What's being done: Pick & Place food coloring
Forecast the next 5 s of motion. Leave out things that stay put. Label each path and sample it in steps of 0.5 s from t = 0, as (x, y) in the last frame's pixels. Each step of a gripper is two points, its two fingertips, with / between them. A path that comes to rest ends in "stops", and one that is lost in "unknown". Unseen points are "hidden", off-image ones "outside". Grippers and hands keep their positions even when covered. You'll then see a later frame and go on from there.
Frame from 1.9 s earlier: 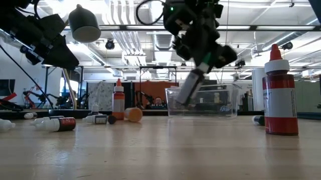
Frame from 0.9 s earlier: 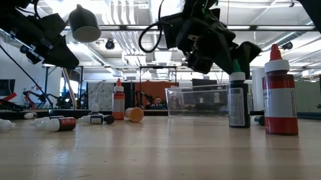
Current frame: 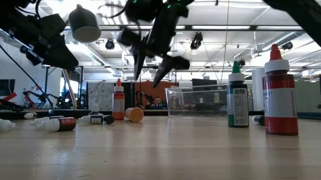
yellow food coloring bottle: (133, 114) (135, 114) (139, 114) (137, 114) (137, 114) (138, 114) (140, 114) (144, 116) (144, 117) (145, 118) (150, 118)
robot's right gripper: (137, 81)/(153, 87) (129, 110)/(145, 111) (148, 121)/(156, 120) (143, 87)/(148, 89) (129, 98)/(145, 100) (136, 117)/(148, 117) (146, 114)/(153, 115) (150, 102)/(166, 111) (123, 96)/(142, 105) (123, 118)/(141, 122) (129, 121)/(141, 124)

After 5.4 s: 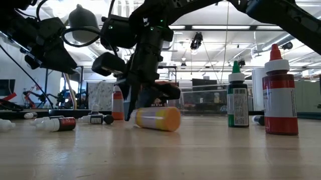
yellow food coloring bottle: (155, 118) (159, 118) (162, 118) (166, 118) (164, 115) (156, 100) (155, 80) (160, 91) (161, 100) stops
robot's right gripper: (130, 119)/(135, 121) (132, 93)/(135, 94) (140, 106)/(157, 111) (144, 115)/(159, 119) (149, 122)/(157, 123) (138, 77)/(145, 77) (154, 72)/(161, 73) (155, 80)/(163, 80) (156, 87)/(166, 87) (149, 81)/(162, 81) (193, 60)/(205, 63)

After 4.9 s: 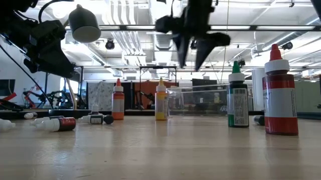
robot's right gripper: (183, 68)/(196, 70) (239, 42)/(248, 46) outside outside outside outside outside outside outside outside (265, 39)/(268, 39)

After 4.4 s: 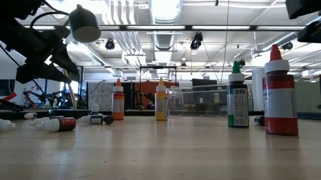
pink food coloring bottle: hidden hidden hidden (228, 87) (228, 97) (228, 101) stops
robot's left gripper: (72, 79)/(79, 72) (72, 79)/(79, 72) (72, 79)/(79, 71) (73, 78)/(79, 71) (73, 78)/(80, 71) (73, 78)/(80, 71) (73, 78)/(80, 70) (74, 78)/(81, 69) stops
robot's right gripper: outside (287, 51)/(288, 51) (226, 54)/(230, 54) (221, 81)/(225, 81) (222, 92)/(226, 91) (222, 84)/(228, 83) (238, 62)/(246, 65) (251, 51)/(261, 57) (280, 30)/(274, 44) (312, 58)/(293, 67) (282, 61)/(269, 69)

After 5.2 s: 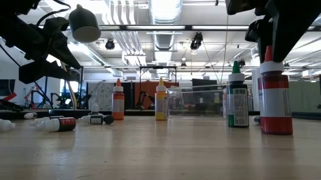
red food coloring bottle: (274, 94) (274, 94) (273, 94) (260, 67) (240, 56) (226, 80) (227, 94) (232, 100) stops
clear plastic bin: (203, 101) (203, 101) (203, 101) (203, 101) (203, 101) (203, 101) (205, 101) (210, 100) stops
robot's right gripper: (277, 62)/(266, 69) (275, 69)/(263, 76) (274, 70)/(264, 76) (278, 59)/(275, 62) (236, 37)/(240, 38) (218, 71)/(222, 71) (227, 89)/(231, 88) (225, 86)/(232, 85) (218, 73)/(227, 73) (223, 53)/(217, 55) (236, 66)/(224, 68)

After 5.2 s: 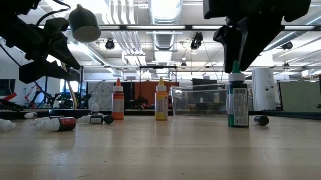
green food coloring bottle: (238, 97) (238, 97) (239, 97) (218, 55) (215, 69) (218, 95) (222, 100) stops
robot's right gripper: (239, 72)/(227, 73) (239, 75)/(231, 76) (240, 78)/(236, 79) (210, 36)/(213, 37) (213, 66)/(217, 65) (217, 87)/(220, 86) (219, 89)/(225, 88) (184, 56)/(186, 57) (154, 69)/(157, 69) (159, 88)/(161, 88) (158, 88)/(161, 88)

